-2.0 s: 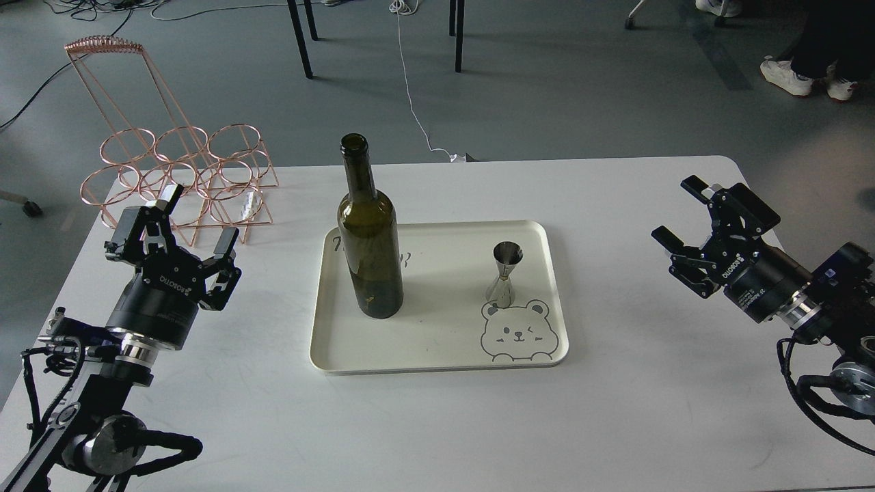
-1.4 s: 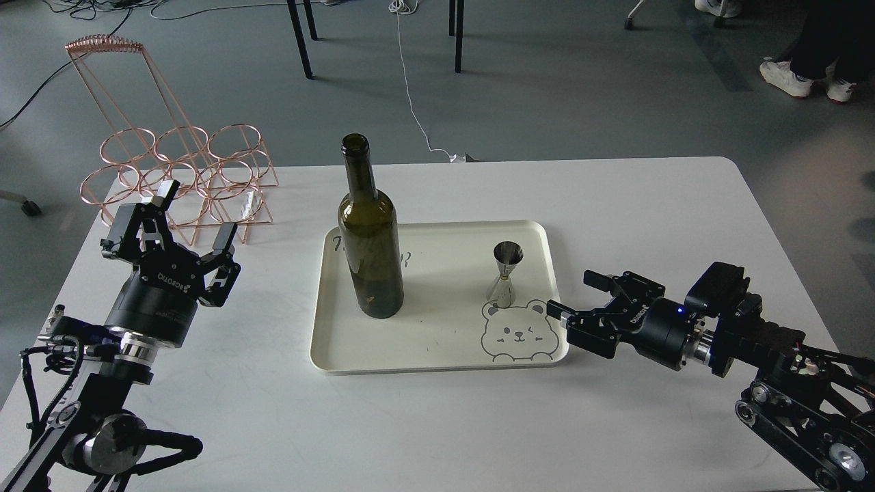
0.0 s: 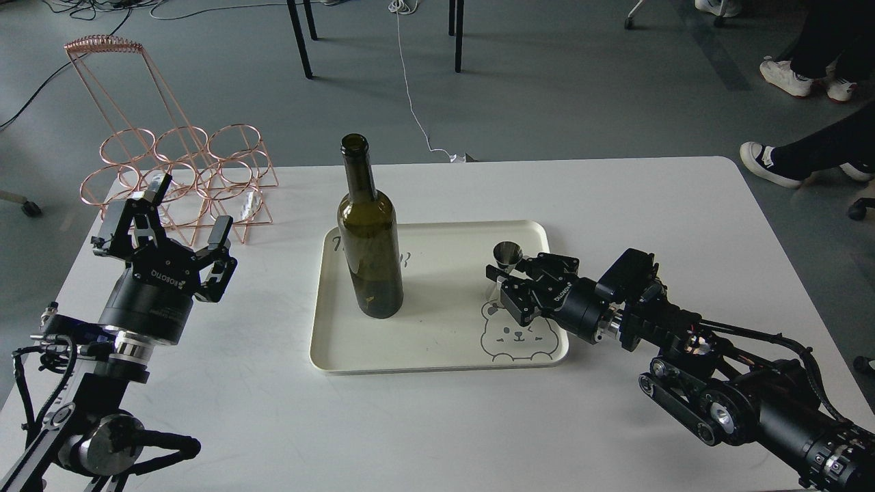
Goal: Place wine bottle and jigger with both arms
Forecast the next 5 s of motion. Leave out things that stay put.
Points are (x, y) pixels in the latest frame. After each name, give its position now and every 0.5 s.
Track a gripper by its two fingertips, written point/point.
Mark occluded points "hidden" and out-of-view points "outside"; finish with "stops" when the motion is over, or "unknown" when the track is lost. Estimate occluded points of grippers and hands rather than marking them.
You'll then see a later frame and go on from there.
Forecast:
steel jigger: (505, 275) (550, 241) (628, 226) (688, 249) (682, 262) (680, 268) (680, 268) (680, 268) (680, 268) hidden hidden
robot's left gripper: (169, 178)/(228, 216) (167, 178)/(227, 216) (169, 178)/(229, 216) (171, 178)/(231, 216) (169, 176)/(229, 214) (169, 175)/(229, 213) (168, 174)/(229, 212) (166, 173)/(228, 211) (151, 159)/(216, 197) (237, 176)/(249, 198) (323, 213)/(285, 182)
robot's right gripper: (488, 271)/(500, 261) (494, 236)/(503, 228) (640, 221)/(651, 216) (675, 242)/(688, 237) (668, 252)/(684, 247) (661, 263)/(693, 252) (663, 276)/(706, 261) (690, 306)/(735, 288) (667, 254)/(675, 276) (676, 183)/(635, 226) (673, 191)/(633, 234)

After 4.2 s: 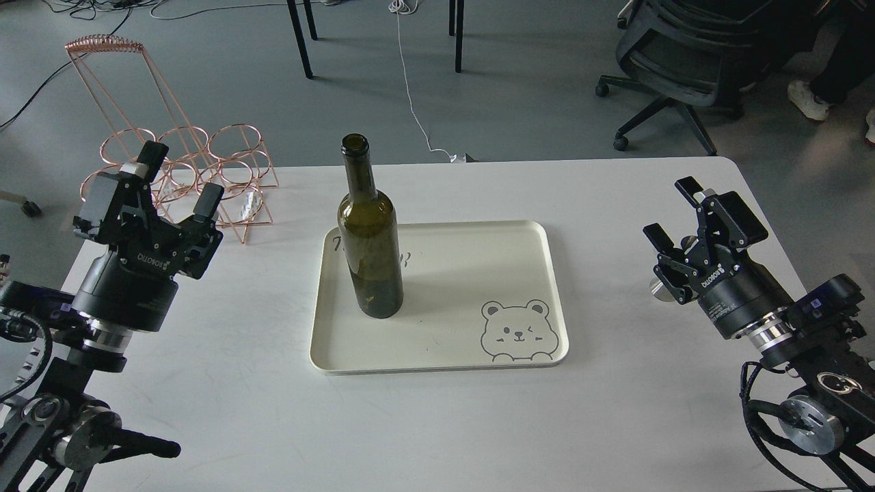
dark green wine bottle: (370, 239) (370, 239) (370, 239) (370, 239) (370, 239) (374, 239) (377, 209) (302, 90) (222, 80) (193, 94) (190, 104)
robot's left gripper: (162, 148)/(219, 186) (281, 219)/(252, 209) (356, 210)/(317, 168) (374, 197)/(336, 154) (403, 191)/(373, 155) (406, 179)/(394, 165) (399, 144)/(395, 140) outside outside outside outside
robot's right gripper: (683, 182)/(651, 226) (674, 189)/(633, 233) (673, 192)/(633, 235) (674, 194)/(633, 237) (675, 195)/(634, 238) (674, 196)/(633, 239) stops

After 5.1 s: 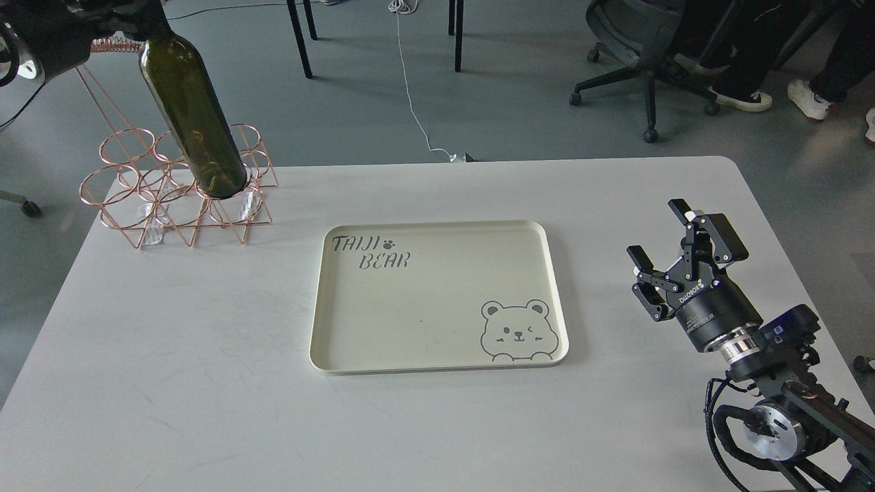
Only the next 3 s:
dark green wine bottle: (190, 105) (189, 109) (192, 122) (208, 145) (216, 158) stops
robot's left gripper: outside outside (173, 10)/(160, 7) (194, 52)/(180, 49) (212, 68)/(180, 62) (215, 36)/(166, 25) outside

